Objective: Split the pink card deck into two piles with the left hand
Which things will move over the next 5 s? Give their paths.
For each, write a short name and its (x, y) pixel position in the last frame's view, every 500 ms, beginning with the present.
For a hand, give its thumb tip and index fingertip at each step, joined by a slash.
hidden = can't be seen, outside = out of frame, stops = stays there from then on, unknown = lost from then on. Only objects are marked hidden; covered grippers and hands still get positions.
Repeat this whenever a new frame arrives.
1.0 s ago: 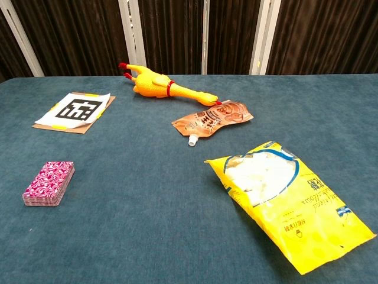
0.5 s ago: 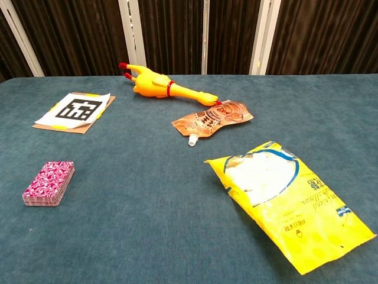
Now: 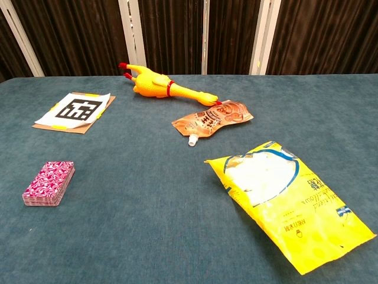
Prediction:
pink card stack: (49, 181) (49, 181) (49, 181) (50, 181) (52, 180) (34, 162) (12, 174) (7, 182) (8, 185) stops
pink card stack: (50, 184) (50, 184) (50, 184) (50, 184) (52, 183) (57, 180) stops
left robot hand: outside (15, 204)/(54, 146) (30, 204)/(63, 153) (37, 205)/(65, 162) (40, 201)/(64, 160) (23, 184)/(49, 142) (4, 196)/(24, 155) (0, 203)/(17, 160) (5, 204)/(30, 152) (20, 201)/(54, 149) (36, 203)/(66, 156)

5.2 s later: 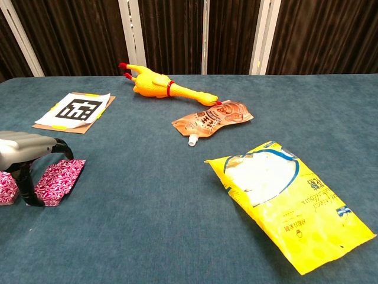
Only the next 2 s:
pink card stack: (58, 180) (60, 182) (73, 178) (104, 181) (116, 182)
left robot hand: (43, 204)/(71, 159) (44, 204)/(69, 164) (58, 200)/(84, 159) (88, 203)/(113, 159) (93, 204)/(124, 147)

